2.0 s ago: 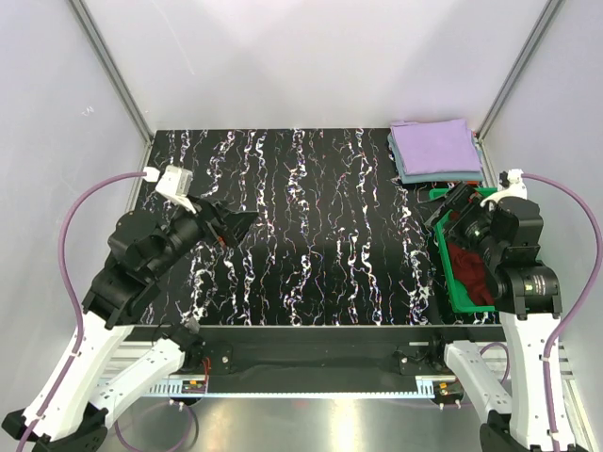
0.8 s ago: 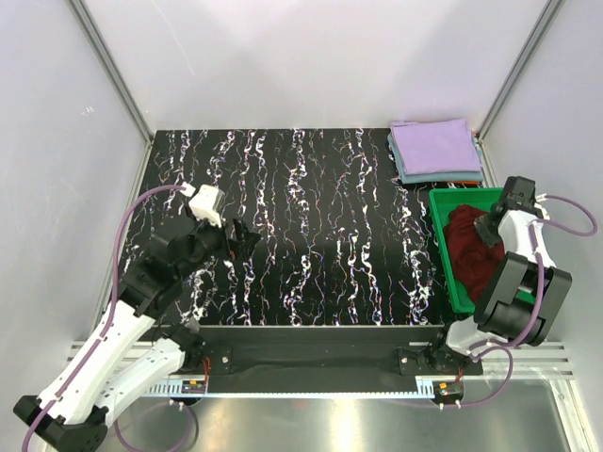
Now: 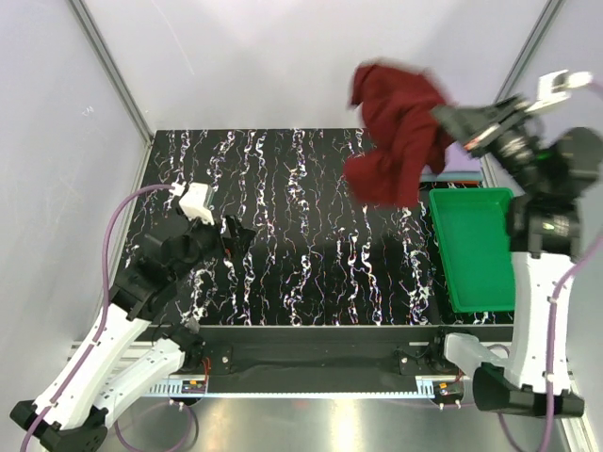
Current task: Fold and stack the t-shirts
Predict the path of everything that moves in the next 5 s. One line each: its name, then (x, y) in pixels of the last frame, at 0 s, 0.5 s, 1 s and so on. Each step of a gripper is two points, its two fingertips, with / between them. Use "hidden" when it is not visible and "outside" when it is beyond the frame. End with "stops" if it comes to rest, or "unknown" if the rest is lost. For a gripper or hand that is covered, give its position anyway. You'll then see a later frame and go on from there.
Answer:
dark red t-shirt: (398, 134) (338, 224) (325, 243) (325, 243) (325, 243) (323, 240) (313, 233) (309, 230) (310, 230) (311, 231) (304, 221)
left gripper: (255, 233)/(229, 216) (251, 230)/(224, 205) (270, 266)/(254, 235) (286, 298)/(281, 267) (299, 297)/(295, 274) (273, 269)/(271, 265) (240, 252)/(238, 248) (226, 244)/(224, 240) (230, 246)/(228, 242) (234, 249)/(232, 245) (210, 213)/(208, 209)
right gripper: (432, 110)/(438, 117) (362, 213)/(376, 224) (371, 228)/(373, 252) (385, 223)/(379, 253) (388, 214)/(383, 239) (397, 201)/(394, 214) (384, 209)/(378, 235) (379, 221)/(383, 245) (379, 224)/(393, 244) (380, 224)/(394, 243) (393, 194)/(400, 205)

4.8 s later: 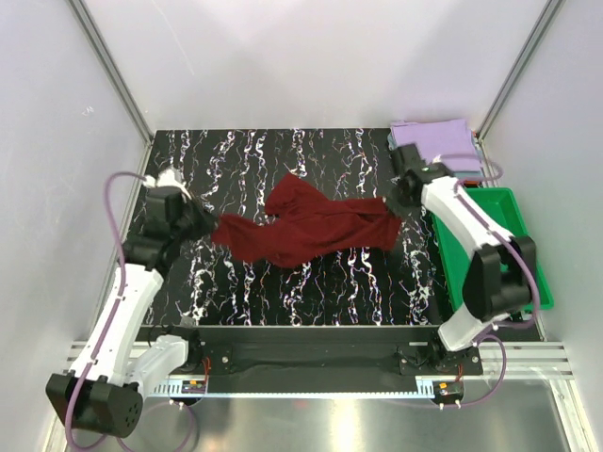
dark red t-shirt: (306, 224) (298, 215) (307, 232) (311, 242) stops
left gripper: (219, 222)/(217, 218) (193, 195)/(191, 190) (216, 212)/(214, 208) (237, 232)/(228, 217) (231, 252)/(216, 230) (234, 250)/(218, 229) (237, 247)/(220, 225) (233, 253)/(217, 232) (235, 254)/(219, 234) (236, 254)/(221, 234) (233, 249)/(221, 233)
right gripper: (385, 201)/(393, 212) (409, 180)/(415, 192) (404, 200)/(409, 209) (387, 230)/(394, 238) (382, 228)/(392, 236) (381, 228)/(391, 236) (382, 229)/(393, 237) stops

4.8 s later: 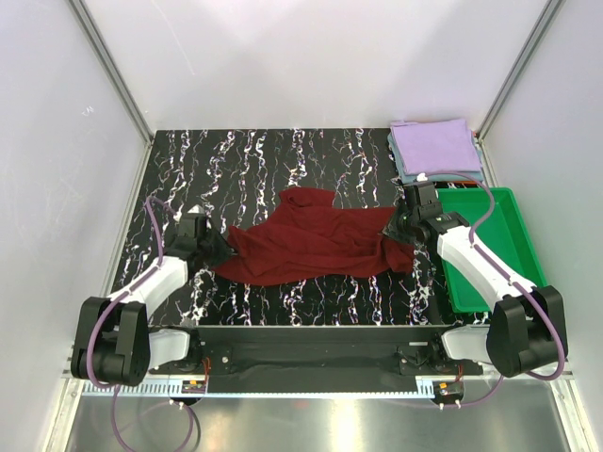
dark red t-shirt: (311, 242) (311, 242) (311, 242) (311, 242) (311, 242) (311, 242) (311, 242) (307, 215) (292, 224) (298, 284) (292, 295)
left gripper: (236, 253)/(221, 234) (229, 241)/(221, 231) (224, 234)/(221, 229) (222, 234)/(220, 229) (222, 234)/(220, 229) (222, 234)/(220, 229) (222, 233)/(219, 228) (202, 174)/(200, 168) (100, 201)/(92, 198) (95, 192)/(86, 188) (99, 198)/(90, 193)
right gripper: (383, 231)/(393, 239) (387, 235)/(398, 244) (394, 237)/(404, 246) (402, 233)/(413, 245) (404, 228)/(415, 248) (405, 230)/(413, 252) (406, 226)/(411, 245) (426, 163)/(431, 173) (485, 203)/(495, 204) (491, 205)/(501, 202) (474, 208)/(483, 203)

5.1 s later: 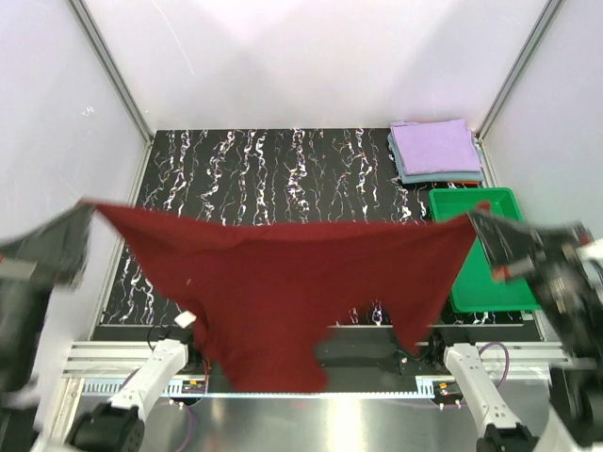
dark red t-shirt: (285, 282) (301, 294) (312, 297) (300, 262) (290, 230) (293, 232) (297, 240) (297, 245) stops
left gripper: (93, 207)/(85, 202) (100, 174)/(91, 170) (114, 146)/(106, 141) (162, 134)/(157, 130) (201, 123)/(199, 119) (196, 145)/(194, 141) (193, 177)/(192, 173) (201, 215)/(199, 210) (203, 231)/(201, 225) (205, 242)/(203, 238) (210, 256)/(207, 251)
right gripper: (468, 213)/(478, 208) (468, 193)/(478, 188) (459, 172)/(468, 169) (407, 145)/(416, 148) (366, 121)/(374, 129) (375, 132)/(380, 140) (382, 151)/(386, 158) (382, 172)/(387, 177) (384, 180)/(388, 186) (386, 182)/(391, 188) (387, 186)/(393, 191)

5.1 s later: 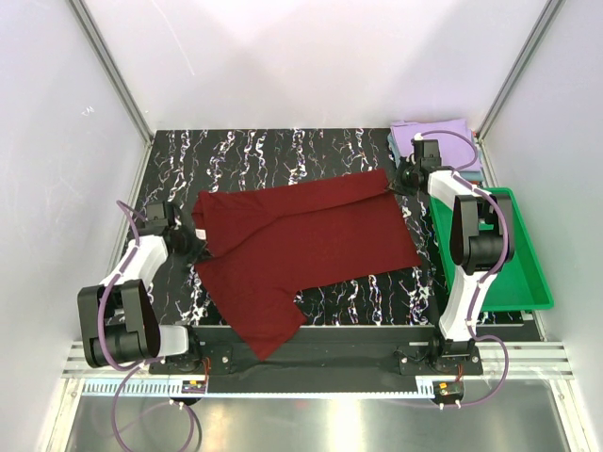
left gripper: (211, 256)/(208, 251) (212, 256)/(205, 245) (204, 212)/(189, 189) (203, 193)/(191, 174) (203, 195)/(198, 187) (196, 199)/(193, 194) (190, 202)/(193, 192) (224, 202)/(231, 191) (256, 228)/(266, 219) stops
right gripper: (387, 187)/(393, 192) (387, 188)/(396, 194) (388, 186)/(398, 192) (368, 173)/(384, 180) (367, 174)/(383, 181) (368, 173)/(383, 182) (368, 171)/(383, 182) (353, 166)/(369, 174) (366, 184)/(383, 196) (355, 195)/(374, 206) (332, 203)/(352, 212)

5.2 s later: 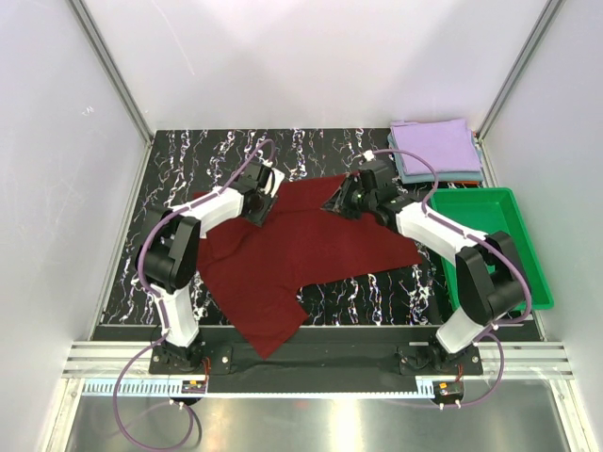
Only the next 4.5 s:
left gripper: (259, 226)/(264, 222) (251, 216)/(255, 213) (249, 218)/(254, 216) (253, 226)/(260, 222) (251, 223)/(256, 220) (244, 215)/(249, 213) (238, 212)/(243, 209) (235, 208)/(240, 205) (223, 204)/(232, 200) (188, 214)/(198, 206)
right gripper: (321, 207)/(342, 216) (293, 217)/(315, 224) (270, 231)/(292, 237) (270, 228)/(293, 234) (267, 230)/(289, 236) (255, 234)/(277, 239) (239, 229)/(262, 235) (233, 233)/(254, 239) (221, 226)/(243, 232) (216, 218)/(236, 225)

